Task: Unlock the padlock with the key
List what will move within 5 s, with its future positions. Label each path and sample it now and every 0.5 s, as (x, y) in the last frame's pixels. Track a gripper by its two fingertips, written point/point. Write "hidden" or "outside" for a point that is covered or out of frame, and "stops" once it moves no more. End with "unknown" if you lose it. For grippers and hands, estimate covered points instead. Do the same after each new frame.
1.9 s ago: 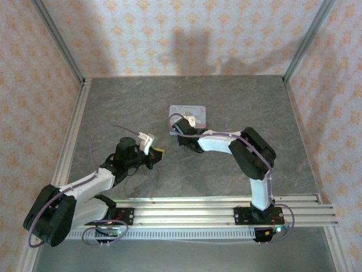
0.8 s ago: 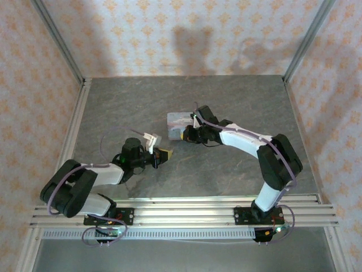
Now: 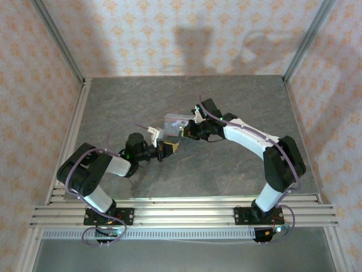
pale blue cartoon tin box: (183, 126) (182, 126) (182, 125) (183, 125) (188, 125) (187, 123) (187, 122) (186, 120) (186, 118) stops
small blue padlock: (180, 134) (180, 134) (179, 132) (181, 133) (188, 141) hidden hidden hidden hidden hidden hidden
robot's left gripper: (177, 146)/(177, 146) (177, 143)/(178, 143) (178, 142)/(178, 142) (173, 142)/(173, 142) (167, 147)/(167, 147) (167, 150)/(167, 150) (163, 151)/(164, 151) (163, 151)/(163, 151) (161, 153)/(161, 153) (163, 156)/(163, 156) (168, 154)/(168, 154)
robot's right gripper: (184, 135)/(184, 135) (184, 135)/(184, 135) (183, 133)/(183, 133) (185, 134)/(185, 135) (191, 143)/(194, 143) (188, 141)/(197, 140) (183, 137)/(192, 136) (183, 136)/(190, 135) (186, 133)/(187, 133) (186, 134)/(187, 134) (190, 134)/(191, 134)

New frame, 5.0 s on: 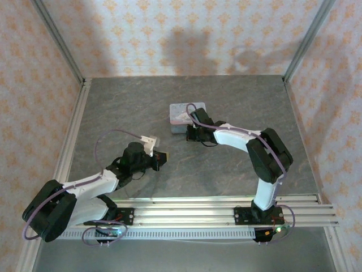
pale blue cartoon tin box: (188, 117) (190, 118) (190, 118) (189, 117) (188, 116) (188, 118) (183, 122) (185, 122) stops
robot's left gripper: (168, 154)/(168, 154) (170, 153)/(170, 153) (170, 153)/(171, 153) (170, 153)/(170, 153) (171, 153)/(171, 153) (171, 156)/(171, 156) (174, 154)/(174, 154) (177, 151)/(177, 151) (176, 143)/(176, 143) (179, 140)/(179, 140) (179, 138)/(179, 138)
robot's right gripper: (190, 134)/(191, 134) (185, 135)/(194, 135) (187, 135)/(196, 134) (187, 133)/(194, 132) (188, 132)/(191, 132) (187, 133)/(190, 133) (185, 136)/(187, 136) (183, 135)/(185, 136) (183, 132)/(185, 133) stops

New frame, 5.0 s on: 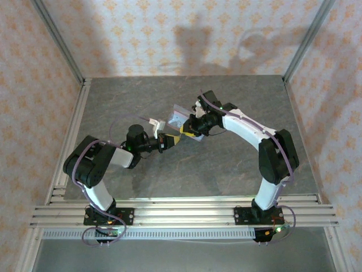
pale blue cartoon tin box: (187, 123) (187, 123) (187, 123) (187, 123) (187, 124) (189, 123) (192, 126) (195, 129) (195, 131) (191, 130) (191, 130)
small silver key: (180, 136) (180, 136) (180, 136) (180, 136) (180, 136) hidden hidden hidden hidden (188, 145) (186, 143)
robot's left gripper: (179, 138)/(179, 138) (179, 138)/(179, 138) (179, 138)/(179, 138) (178, 138)/(179, 139) (180, 136)/(180, 136) (183, 136)/(183, 136) (185, 139)/(186, 139) (187, 145)/(187, 145) (188, 148)/(188, 148) (186, 145)/(190, 148) (179, 148)/(184, 151)
robot's right gripper: (183, 132)/(185, 133) (183, 132)/(185, 133) (183, 132)/(185, 133) (183, 132)/(185, 133) (183, 132)/(185, 133) (184, 132)/(186, 133) (186, 135)/(188, 137) (188, 140)/(190, 141) (189, 143)/(191, 144) (185, 141)/(187, 142) (185, 140)/(187, 141)

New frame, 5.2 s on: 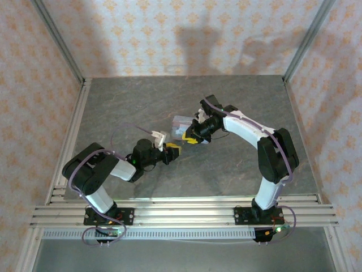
pale blue cartoon tin box: (191, 130) (191, 130) (191, 130) (191, 129) (191, 128) (193, 128) (195, 129) (196, 130) (197, 131) (198, 132) (199, 134)
small blue padlock: hidden hidden hidden hidden hidden (188, 140) (191, 142) (192, 143) (194, 147) (197, 148) (200, 150)
small silver key: (185, 143) (185, 143) (185, 143) (185, 142) (185, 142) (187, 144) (189, 146) (190, 147) (192, 150) (194, 151) (197, 153)
robot's left gripper: (177, 146)/(181, 148) (180, 141)/(183, 143) (183, 140)/(185, 141) (184, 142)/(185, 142) (185, 142)/(185, 142) (187, 145)/(187, 145) (189, 147)/(189, 147) (189, 147)/(189, 147) (191, 147)/(191, 147) (195, 154)/(195, 154) (197, 157)/(197, 157)
robot's right gripper: (185, 140)/(187, 141) (185, 139)/(187, 141) (185, 139)/(187, 140) (185, 138)/(187, 139) (185, 138)/(187, 139) (185, 139)/(191, 142) (188, 138)/(194, 141) (188, 139)/(196, 142) (192, 142)/(200, 146) (199, 142)/(206, 147) (203, 150)/(209, 156)

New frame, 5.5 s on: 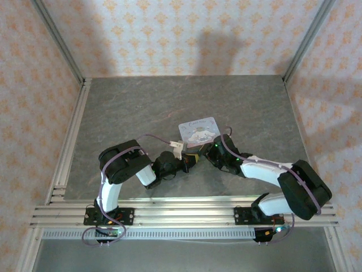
pale blue cartoon tin box: (200, 135) (199, 135) (198, 135) (197, 134) (196, 134) (194, 135) stops
small blue padlock: (203, 152) (202, 151) (200, 151) (200, 151) hidden hidden (195, 152) (197, 152) (199, 152) (196, 152) (195, 152)
robot's left gripper: (197, 156)/(197, 156) (197, 156)/(197, 156) (197, 156)/(197, 156) (197, 156)/(197, 156) (199, 157)/(199, 157) (194, 159)/(197, 162) (181, 157)/(190, 163) (176, 152)/(184, 155) (179, 153)/(186, 155) (178, 149)/(184, 150) (178, 149)/(184, 150)
robot's right gripper: (203, 150)/(208, 155) (200, 148)/(205, 153) (198, 149)/(202, 153) (200, 150)/(200, 150) (202, 151)/(203, 151) (198, 152)/(198, 153) (197, 151)/(198, 151) (201, 152)/(202, 152) (201, 151)/(201, 151) (197, 152)/(199, 151) (195, 151)/(199, 151)

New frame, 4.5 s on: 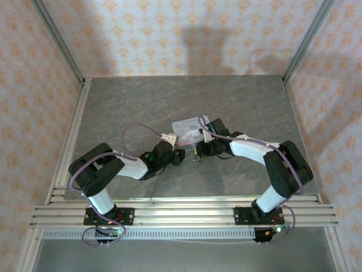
small silver key: (197, 159) (196, 159) (195, 158) (191, 156) (191, 156) (190, 155) (191, 154) stops
robot's left gripper: (178, 149)/(184, 150) (178, 149)/(184, 150) (178, 149)/(184, 150) (179, 150)/(184, 151) (178, 151)/(183, 153) (177, 152)/(184, 153) (184, 152)/(190, 153) (187, 152)/(192, 153) (192, 151)/(192, 151) stops
robot's right gripper: (198, 152)/(199, 151) (195, 151)/(199, 151) (193, 148)/(199, 149) (192, 149)/(198, 149) (193, 148)/(195, 148) (193, 147)/(195, 147) (195, 145)/(197, 146) (193, 146)/(195, 147) (192, 145)/(196, 147) (191, 144)/(198, 149) (197, 150)/(202, 155)

